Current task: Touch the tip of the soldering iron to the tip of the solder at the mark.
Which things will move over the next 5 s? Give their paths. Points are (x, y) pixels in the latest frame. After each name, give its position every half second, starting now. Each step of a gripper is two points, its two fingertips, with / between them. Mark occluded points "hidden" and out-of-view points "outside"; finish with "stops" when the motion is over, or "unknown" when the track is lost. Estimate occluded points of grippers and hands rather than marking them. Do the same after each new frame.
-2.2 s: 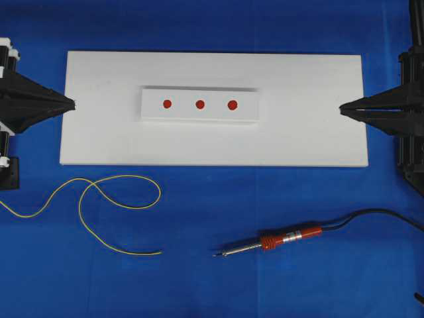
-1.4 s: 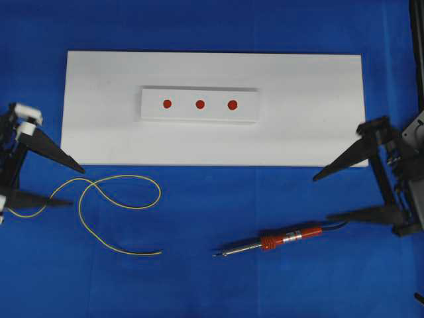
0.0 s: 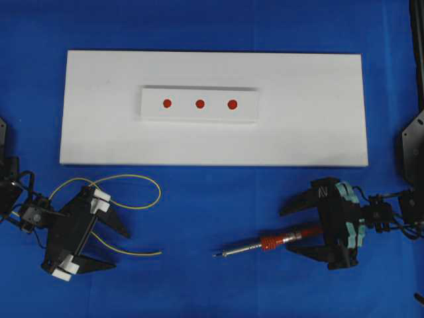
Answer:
red-handled soldering iron: (273, 241) (272, 237) (276, 238) (281, 238) (282, 211) (278, 159) (280, 119) (280, 98) (278, 98) (274, 98) (270, 99)
yellow solder wire: (92, 206) (91, 207) (91, 207) (91, 206) (92, 196) (96, 175) (100, 162) (100, 155) stops
robot's left gripper: (124, 237)/(106, 271) (115, 249)/(110, 258) (113, 253)/(111, 257) (110, 257)/(107, 261) (118, 233)/(116, 238) (145, 146)/(146, 151) (155, 112)/(156, 117) (152, 112)/(153, 116) (136, 117)/(137, 121) (140, 118)/(141, 122) (140, 119)/(141, 123)
robot's right gripper: (290, 250)/(285, 211) (286, 241)/(285, 235) (286, 245)/(285, 239) (298, 241)/(296, 235) (297, 225)/(295, 219) (289, 144)/(289, 138) (291, 105)/(292, 100) (291, 106)/(293, 100) (287, 105)/(289, 100) (286, 105)/(288, 100) (280, 107)/(282, 102)

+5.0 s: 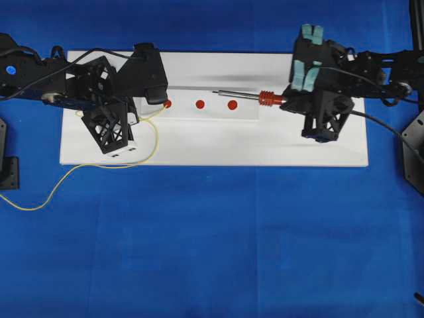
red-handled soldering iron: (272, 99) (239, 105) (224, 104) (223, 105) (223, 105) (223, 105) (223, 105) (223, 105) (223, 105) (224, 105) (229, 104)
robot's left gripper: (140, 119)/(141, 123) (140, 119)/(141, 124) (140, 120)/(141, 124) (140, 120)/(141, 124) (139, 121)/(141, 125) (139, 122)/(140, 126) (140, 121)/(141, 125) (140, 119)/(141, 123) (140, 119)/(141, 123) (140, 119)/(141, 123) (130, 119)/(131, 123)
robot's right gripper: (282, 107)/(283, 102) (249, 111)/(250, 106) (235, 109)/(236, 104) stops

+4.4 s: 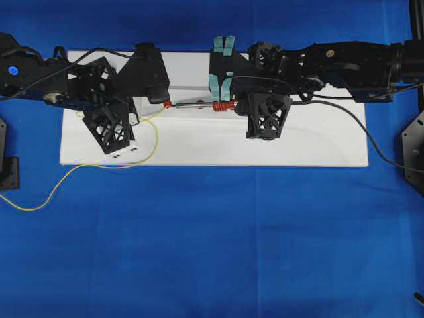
red-handled soldering iron: (223, 105) (228, 104) (233, 102) (241, 101) (255, 99) (265, 99) (266, 100) (263, 103) (258, 105) stops
yellow solder wire: (97, 155) (94, 155) (91, 155) (89, 155) (90, 155) (96, 153) (104, 151) stops
robot's left gripper: (140, 119)/(141, 123) (133, 118)/(134, 122) (118, 118)/(119, 122) (118, 118)/(119, 123) (121, 118)/(122, 122) (155, 119)/(156, 123) (178, 117)/(179, 121) stops
robot's right gripper: (235, 110)/(236, 105) (235, 110)/(236, 105) (235, 110)/(236, 105) (260, 108)/(261, 102) (276, 109)/(277, 103) (277, 105)/(278, 100) (279, 108)/(280, 102) (277, 110)/(278, 105) (269, 112)/(270, 107) stops

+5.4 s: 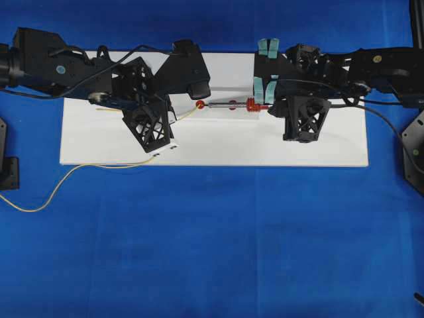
red-handled soldering iron: (257, 105) (257, 105) (257, 105) (261, 104) (278, 102) (294, 100) (300, 101) (301, 101) (301, 101) (300, 102) (294, 105)
yellow solder wire: (105, 151) (105, 151) (104, 151) (100, 153) (98, 153) (96, 154) (98, 154) (106, 153) (120, 152) stops
robot's left gripper: (175, 119)/(177, 123) (175, 119)/(177, 123) (175, 119)/(177, 123) (152, 115)/(153, 119) (144, 114)/(145, 119) (141, 115)/(142, 119) (142, 116)/(143, 121) (194, 117)/(195, 121) (214, 117)/(215, 121) (209, 120)/(210, 124) (209, 120)/(210, 124)
robot's right gripper: (269, 111)/(270, 106) (269, 111)/(270, 106) (270, 111)/(271, 106) (269, 111)/(270, 106) (271, 107)/(272, 101) (307, 107)/(308, 101) (313, 109)/(314, 104) (313, 107)/(314, 102) (313, 108)/(314, 102) (312, 109)/(313, 104) (305, 112)/(306, 107)

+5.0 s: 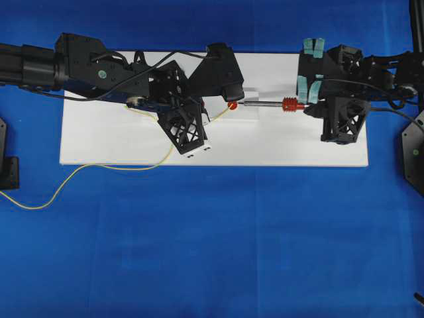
red-handled soldering iron: (294, 105) (291, 105) (291, 105) (291, 105) (291, 105) (291, 105) (290, 105) (290, 105) (298, 108) (306, 111) (286, 203)
yellow solder wire: (121, 152) (121, 152) (121, 152) (121, 152) (121, 152) (119, 153) (112, 153) (106, 154) (104, 156) (103, 159) (99, 193)
robot's left gripper: (209, 120)/(210, 124) (209, 120)/(210, 124) (208, 121)/(209, 124) (208, 121)/(209, 124) (208, 121)/(209, 124) (208, 121)/(209, 124) (206, 118)/(207, 122) (169, 114)/(170, 118) (164, 113)/(165, 117) (161, 128)/(162, 133) (148, 226)/(147, 230)
robot's right gripper: (305, 112)/(307, 107) (303, 112)/(304, 107) (303, 112)/(304, 107) (303, 112)/(304, 107) (303, 113)/(304, 108) (303, 113)/(304, 108) (303, 113)/(304, 108) (302, 112)/(303, 107) (319, 103)/(320, 97) (321, 110)/(322, 105) (301, 207)/(300, 201)

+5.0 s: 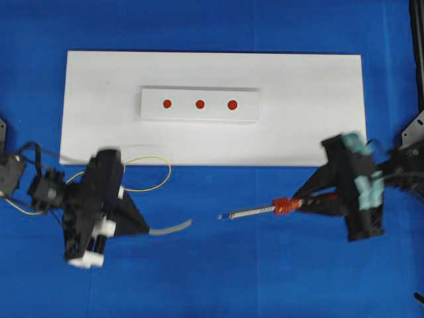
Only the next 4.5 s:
red-handled soldering iron: (286, 205) (271, 236) (267, 242) stops
robot's left gripper: (148, 227)/(147, 232) (153, 252)/(152, 256) (155, 241)/(149, 267) (148, 238)/(141, 266) (132, 157)/(125, 189) (78, 102)/(75, 135) (57, 109)/(54, 139) (57, 111)/(54, 141) (57, 116)/(53, 146) (57, 117)/(53, 147)
robot's right gripper: (301, 208)/(299, 202) (284, 243)/(283, 237) (282, 248)/(281, 242) (287, 263)/(280, 222) (313, 169)/(308, 121) (351, 112)/(357, 65) (342, 121)/(348, 81) (341, 123)/(346, 83) (340, 128)/(344, 89) (341, 128)/(345, 88)

